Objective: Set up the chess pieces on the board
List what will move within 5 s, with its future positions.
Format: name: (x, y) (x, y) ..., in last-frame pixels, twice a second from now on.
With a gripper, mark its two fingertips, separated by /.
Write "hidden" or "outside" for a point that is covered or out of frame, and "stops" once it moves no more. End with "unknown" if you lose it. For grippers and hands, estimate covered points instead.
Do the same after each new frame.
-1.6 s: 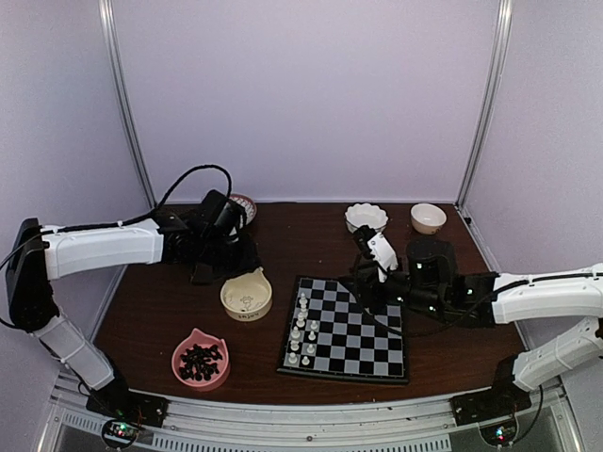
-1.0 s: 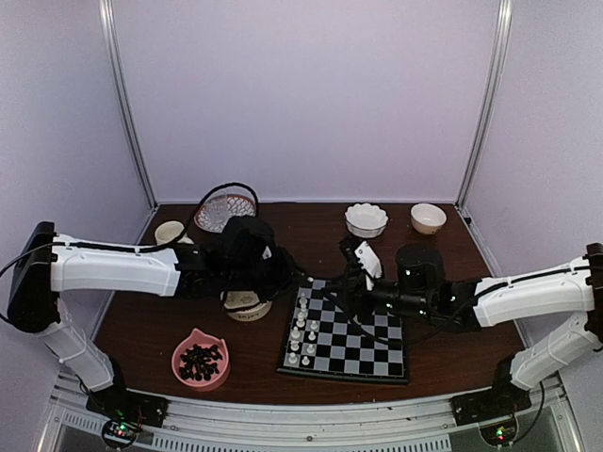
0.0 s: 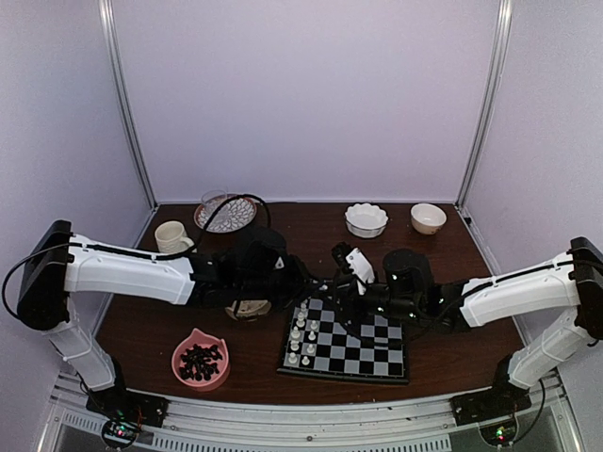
white chess pawn: (323, 287) (323, 286) (319, 284) (310, 282) hidden (316, 313) stops
robot's left gripper: (319, 286)/(322, 283) (320, 288)/(324, 284) (279, 278)/(296, 266) (214, 256)/(243, 252) (206, 265)/(240, 274) (202, 263)/(236, 270) (202, 264)/(236, 271) (202, 265)/(236, 271) (202, 266)/(237, 272) (202, 266)/(237, 273) (208, 270)/(233, 276)
robot's right gripper: (321, 295)/(327, 289) (325, 290)/(326, 289) (325, 285)/(327, 284) (314, 287)/(315, 285) (317, 299)/(319, 297) (318, 308)/(319, 307) (318, 312)/(320, 310) (317, 314)/(321, 310) (317, 313)/(319, 311) (315, 313)/(318, 310) (309, 302)/(317, 295)

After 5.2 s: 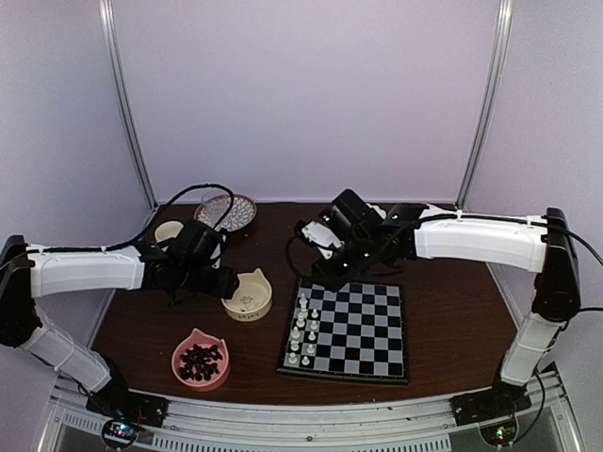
white chess knight: (242, 307) (242, 307) (242, 307) (237, 308) (236, 308) (236, 308) hidden hidden hidden hidden (269, 278)
robot's left gripper: (217, 279)/(238, 283) (226, 293)/(243, 296) (225, 294)/(241, 296) (224, 295)/(237, 297) (230, 295)/(236, 296) (221, 294)/(237, 298) (221, 296)/(238, 303) (226, 301)/(238, 307) (228, 298)/(234, 301) (236, 291)/(241, 293) (271, 269)/(275, 269)
robot's right gripper: (315, 280)/(323, 273) (337, 286)/(346, 280) (332, 279)/(341, 273) (332, 280)/(341, 273) (333, 279)/(341, 273) (333, 278)/(341, 272) (333, 278)/(341, 272) (332, 279)/(341, 273) (332, 279)/(340, 273) (326, 285)/(335, 278) (321, 290)/(329, 282)

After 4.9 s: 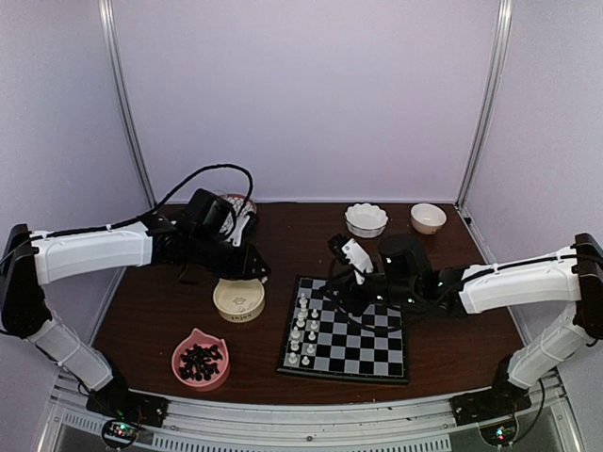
white chess knight: (264, 280) (303, 272) (321, 277) (326, 275) hidden hidden hidden (328, 269) (299, 270) (290, 291) (285, 314)
robot's left gripper: (264, 273)/(269, 273) (304, 266)/(307, 263) (320, 274)/(323, 270) (324, 273)/(327, 269) (327, 274)/(330, 270) (327, 276)/(332, 270) (324, 280)/(334, 267) (281, 259)/(302, 244) (254, 263)/(271, 281) (260, 289)/(268, 326) (269, 303)/(271, 340)
robot's right gripper: (321, 290)/(329, 282) (316, 292)/(325, 282) (322, 285)/(330, 277) (323, 283)/(330, 277) (328, 280)/(330, 278) (329, 279)/(331, 278) (331, 276)/(333, 274) (330, 278)/(331, 277) (302, 281)/(304, 279) (295, 299)/(295, 298) (291, 323)/(292, 322)

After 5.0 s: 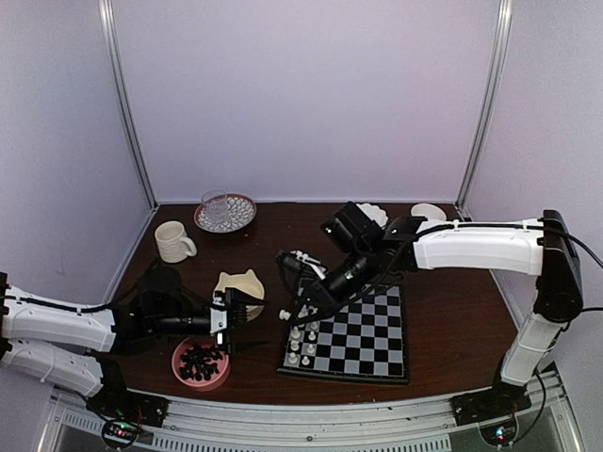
white chess knight: (285, 315) (278, 323) (272, 324) (270, 320) (268, 311) (266, 302) (273, 288) (285, 267) (297, 249) (303, 264) (309, 269)
robot's left gripper: (270, 305)/(271, 341) (272, 313)/(272, 343) (273, 318)/(273, 337) (272, 319)/(272, 327) (266, 304)/(268, 312) (263, 297)/(265, 305) (262, 297)/(264, 306) (261, 297)/(264, 308) (249, 273)/(266, 309) (222, 258)/(252, 277) (207, 268)/(239, 280)
robot's right gripper: (291, 324)/(292, 323) (284, 332)/(285, 332) (277, 331)/(278, 331) (275, 330)/(279, 328) (283, 311)/(289, 308) (270, 298)/(275, 297) (267, 299)/(270, 297) (267, 301)/(267, 301) (304, 241)/(305, 241) (303, 257)/(304, 256) (313, 263)/(314, 263)

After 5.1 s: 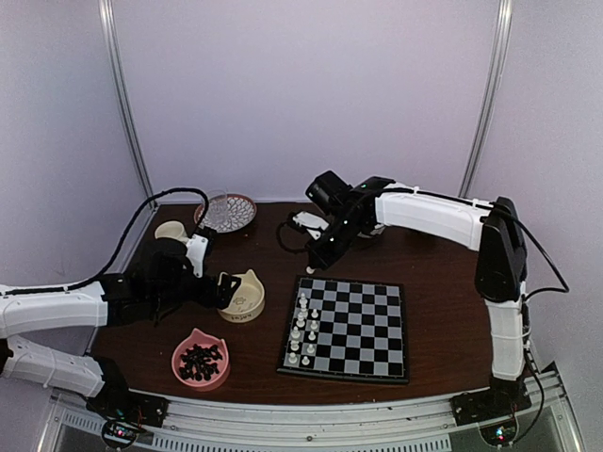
white chess knight: (310, 269) (309, 277) (307, 284) (307, 288) stops
robot's left gripper: (207, 268)/(239, 280) (208, 268)/(240, 280) (210, 269)/(242, 282) (212, 271)/(244, 283) (214, 275)/(245, 288) (216, 275)/(248, 287) (217, 275)/(248, 288) (218, 274)/(249, 287) (219, 276)/(248, 287) (209, 276)/(236, 285) (216, 281)/(238, 290)
robot's right gripper: (313, 266)/(314, 265) (311, 274)/(312, 273) (308, 282)/(309, 282) (307, 285)/(308, 284) (306, 288)/(309, 285) (306, 287)/(308, 286) (306, 287)/(307, 285) (302, 288)/(307, 283) (305, 267)/(312, 261) (330, 266)/(337, 260) (342, 276)/(350, 270)

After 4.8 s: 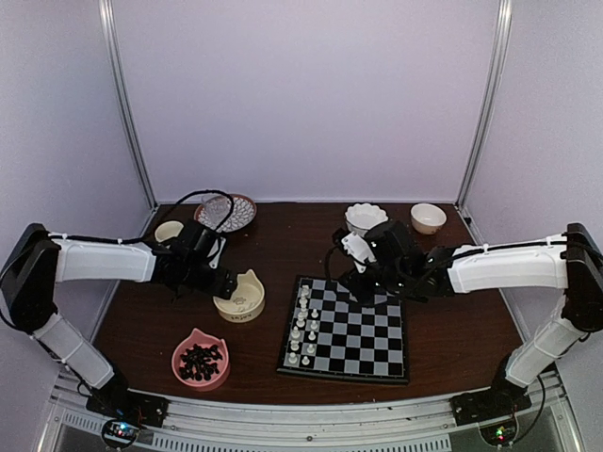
cream cat-ear bowl: (239, 298) (237, 295) (234, 294) (229, 296) (230, 294) (236, 288) (233, 289) (228, 293) stops
robot's left gripper: (209, 276)/(236, 286) (218, 284)/(224, 286) (196, 299)/(208, 297) (185, 287)/(208, 287) (216, 272)/(238, 288) (218, 272)/(223, 275) (209, 281)/(211, 282) (187, 281)/(204, 282) (219, 274)/(233, 278) (218, 276)/(231, 282) (213, 278)/(226, 284)
robot's right gripper: (339, 281)/(347, 275) (343, 267)/(351, 262) (344, 264)/(351, 260) (345, 263)/(352, 258) (347, 260)/(354, 255) (347, 262)/(354, 257) stops

